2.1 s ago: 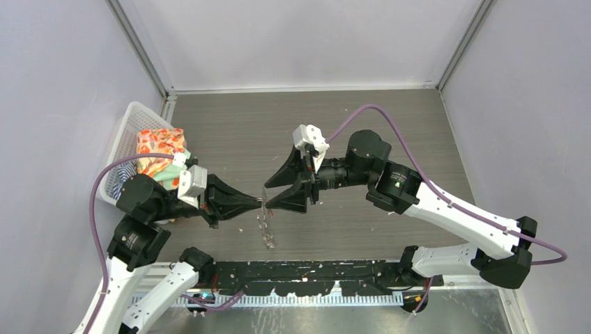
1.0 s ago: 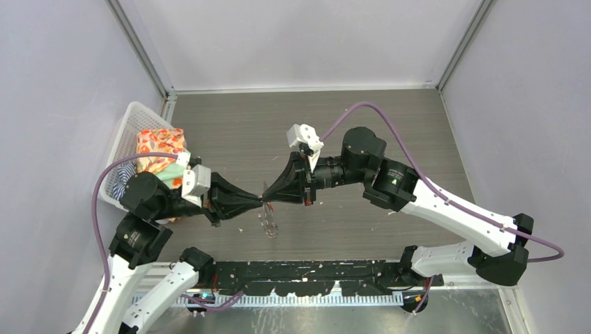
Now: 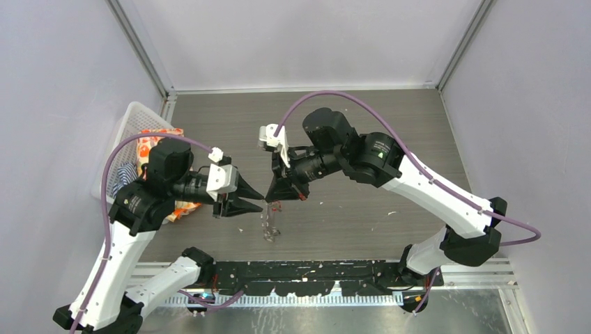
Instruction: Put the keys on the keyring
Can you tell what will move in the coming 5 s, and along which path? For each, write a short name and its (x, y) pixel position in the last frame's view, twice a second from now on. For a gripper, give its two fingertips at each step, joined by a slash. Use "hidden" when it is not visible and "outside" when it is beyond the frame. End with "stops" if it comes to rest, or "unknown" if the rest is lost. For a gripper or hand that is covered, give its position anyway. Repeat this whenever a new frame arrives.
large flat metal keyring: (270, 217) (271, 219) (268, 213) (269, 207) (272, 204) (275, 201) (270, 200) (273, 215) (272, 208) (270, 211) (273, 213)
red-tagged key: (276, 207) (275, 208) (274, 204) (274, 197) (274, 189) (273, 196) (275, 195) (277, 205) stops
robot's left gripper: (263, 199)/(263, 208) (265, 201)/(265, 203) (263, 200)/(263, 201) (267, 192)/(267, 193) (268, 184)/(268, 185) (267, 180)/(267, 181) (267, 181)/(267, 182) (268, 193)/(268, 194) stops
robot's right gripper: (267, 199)/(267, 199) (264, 201)/(264, 201) (263, 202)/(264, 192) (278, 200)/(280, 187) (277, 194)/(278, 193) (280, 199)/(280, 199) (282, 203)/(284, 192) (277, 197)/(277, 177) (274, 197)/(272, 183) (271, 194)/(270, 187) (270, 190)/(270, 190)

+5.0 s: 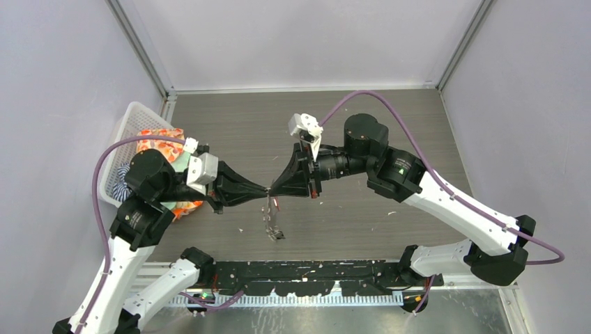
large flat metal keyring: (272, 214) (278, 203) (274, 213) (277, 211) (273, 212) (270, 217) (268, 214) (276, 208) (280, 204) (280, 204) (285, 197)
red-tagged key: (275, 203) (278, 198) (278, 208) (277, 205) (275, 206) (274, 207) (274, 210) (280, 201) (284, 194) stops
robot's left gripper: (267, 190)/(267, 191) (267, 185)/(267, 199) (268, 195)/(268, 197) (267, 196)/(266, 205) (266, 195)/(266, 199) (265, 194)/(265, 200) (265, 197)/(265, 198) (271, 190)/(271, 191) (276, 180)/(276, 181) (275, 179)/(275, 180) (274, 179)/(274, 196)
robot's right gripper: (270, 190)/(270, 190) (272, 190)/(272, 190) (271, 196)/(271, 196) (270, 199)/(270, 199) (269, 199)/(269, 199) (267, 201)/(267, 201) (266, 201)/(267, 199) (286, 190)/(289, 176) (279, 182)/(280, 175) (277, 183)/(277, 180) (277, 181)/(277, 181)

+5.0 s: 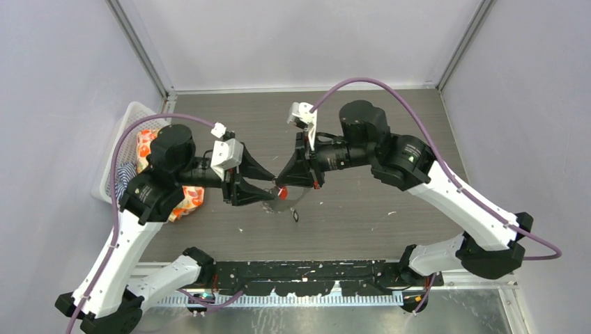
large flat metal keyring: (285, 197) (281, 212) (283, 209) (288, 210) (277, 203) (281, 203) (287, 199) (280, 200) (284, 198) (284, 188) (283, 188)
robot's left gripper: (274, 179)/(274, 195) (274, 188)/(272, 199) (274, 185)/(274, 194) (277, 192)/(277, 193) (276, 191)/(276, 192) (277, 185)/(277, 186) (279, 176)/(279, 177) stops
robot's right gripper: (277, 181)/(277, 181) (281, 190)/(281, 190) (279, 190)/(279, 190) (278, 192)/(278, 192) (277, 191)/(280, 181) (294, 197)/(298, 182) (290, 191)/(293, 177) (289, 183)/(291, 174) (288, 181)/(288, 181) stops

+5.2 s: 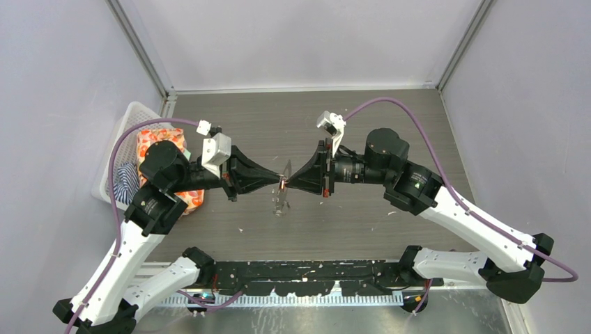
large flat metal keyring: (283, 187) (284, 188) (285, 191) (282, 198) (282, 198) (282, 197) (283, 195) (287, 201) (289, 207) stops
red-tagged key: (283, 185) (285, 186) (287, 187) (286, 186) (285, 185) (285, 185) (285, 185) (291, 193) (292, 198) stops
robot's left gripper: (278, 177)/(278, 178) (278, 177)/(278, 178) (278, 177)/(278, 178) (277, 177)/(277, 178) (277, 177)/(277, 178) (277, 175)/(277, 176) (279, 176)/(279, 176) (281, 179)/(281, 193) (281, 183)/(279, 196) (281, 193)/(281, 198) (280, 200)/(280, 201)
robot's right gripper: (286, 182)/(286, 182) (292, 186)/(295, 175) (290, 178)/(292, 171) (288, 177)/(288, 177) (290, 181)/(292, 171) (283, 175)/(284, 168) (284, 173)/(284, 173) (286, 178)/(286, 178) (286, 191)/(286, 191) (283, 193)/(283, 193) (282, 191)/(284, 184)

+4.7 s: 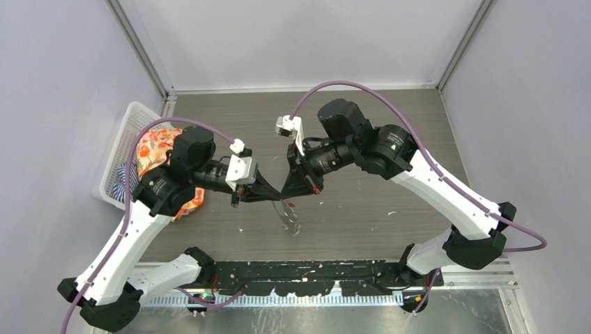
large flat metal keyring: (287, 214) (287, 210) (290, 209) (293, 208) (291, 207) (285, 192) (284, 188) (304, 183) hidden (306, 177) (304, 178)
red-tagged key: (290, 204) (290, 201) (287, 197) (283, 193) (282, 188) (285, 177) (286, 171) (311, 171) hidden (291, 168) hidden
robot's left gripper: (280, 197)/(280, 198) (282, 197)/(282, 198) (284, 194)/(284, 195) (285, 193)/(285, 194) (281, 191)/(281, 192) (283, 175)/(284, 176) (283, 172)/(284, 172) (270, 155)/(287, 178) (229, 150)/(253, 166) (200, 158)/(226, 167) (197, 155)/(224, 163)
robot's right gripper: (282, 195)/(282, 195) (295, 194)/(298, 181) (299, 198)/(306, 180) (284, 200)/(287, 190) (297, 191)/(307, 168) (289, 207)/(303, 182) (295, 194)/(296, 193) (311, 187)/(311, 187) (329, 175)/(330, 175) (309, 179)/(310, 177) (292, 200)/(308, 179)

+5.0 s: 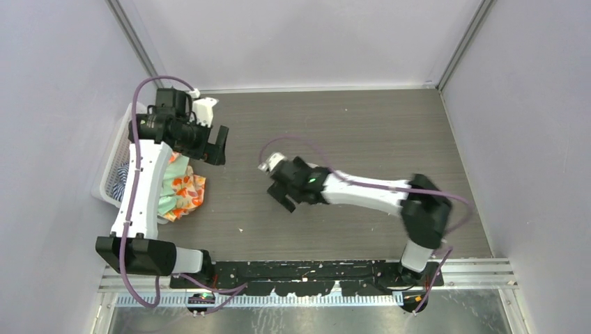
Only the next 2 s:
robot's left gripper: (197, 153)/(224, 161) (211, 186)/(234, 192) (212, 175)/(236, 182) (211, 169)/(235, 173) (207, 157)/(232, 158)
robot's right gripper: (292, 198)/(310, 178) (366, 150)/(391, 157) (398, 155)/(423, 165) (394, 163)/(418, 172) (393, 156)/(417, 165)

